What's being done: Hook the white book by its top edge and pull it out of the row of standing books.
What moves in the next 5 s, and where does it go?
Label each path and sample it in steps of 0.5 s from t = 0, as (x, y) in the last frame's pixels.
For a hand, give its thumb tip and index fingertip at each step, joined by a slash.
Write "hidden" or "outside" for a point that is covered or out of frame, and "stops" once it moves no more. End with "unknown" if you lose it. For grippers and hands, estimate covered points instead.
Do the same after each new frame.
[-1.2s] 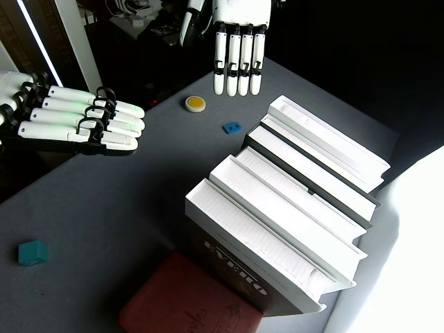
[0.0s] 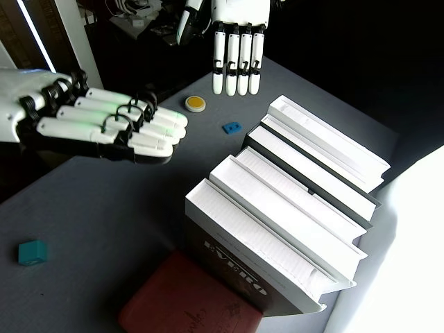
white hardcover book: (269, 237) (269, 237) (269, 237) (269, 237) (269, 237) (261, 231) (248, 221) (234, 211) (224, 206) (216, 204) (205, 202)
left robot hand: (99, 117)/(187, 121) (125, 132)/(211, 140) (150, 148)/(236, 158) (171, 161)/(256, 172) (171, 159)/(255, 169) (152, 146)/(235, 159) (120, 127)/(203, 142) (97, 116)/(179, 133) (86, 112)/(165, 130) (83, 117)/(157, 137) (80, 127)/(145, 150)

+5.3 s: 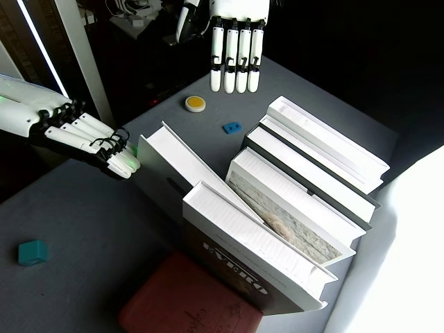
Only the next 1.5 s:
left robot hand: (78, 133)/(137, 158) (79, 143)/(137, 169) (75, 119)/(137, 142) (75, 87)/(145, 114)

